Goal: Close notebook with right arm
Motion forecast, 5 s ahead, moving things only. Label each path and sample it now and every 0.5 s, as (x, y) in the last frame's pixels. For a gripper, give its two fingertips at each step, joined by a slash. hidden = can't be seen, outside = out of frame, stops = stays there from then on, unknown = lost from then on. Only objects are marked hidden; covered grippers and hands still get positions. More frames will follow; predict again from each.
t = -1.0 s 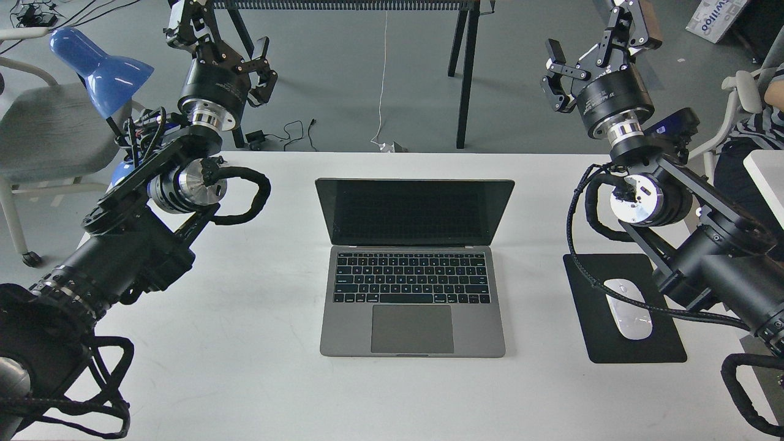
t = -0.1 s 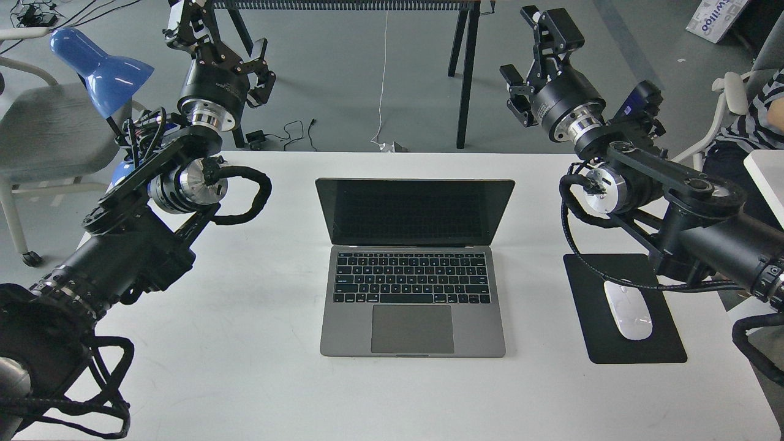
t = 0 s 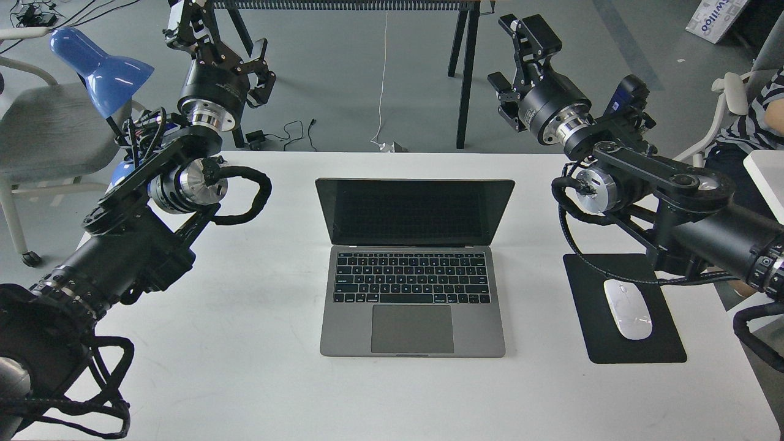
grey laptop: (413, 266) (413, 266) (413, 266) (413, 272) (413, 290) (413, 299) stops
robot's right gripper: (505, 18)/(493, 71) (441, 65)/(454, 108) (425, 115)/(446, 150) (413, 137)/(438, 169) (403, 183)/(430, 210) (397, 226)/(426, 250) (394, 254)/(424, 276) (394, 290)/(425, 310) (405, 311)/(436, 329) (382, 248)/(412, 269) (425, 37)/(440, 80)

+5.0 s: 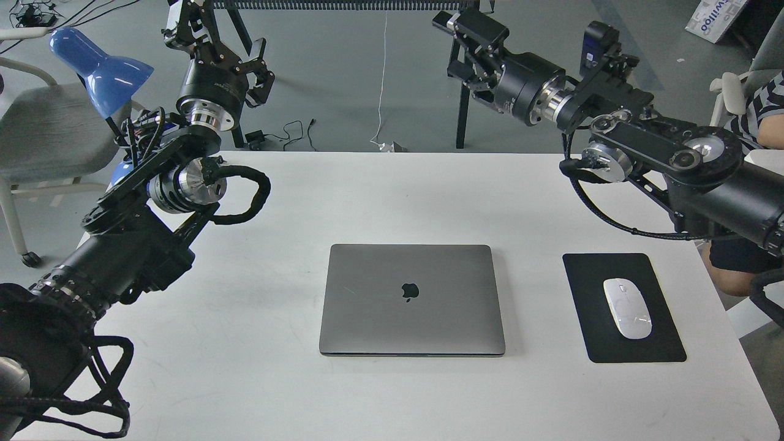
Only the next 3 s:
robot's right gripper: (434, 24)/(446, 70) outside/(532, 20) outside/(567, 17) outside/(563, 34) outside/(547, 38) outside/(542, 34) outside/(542, 30)

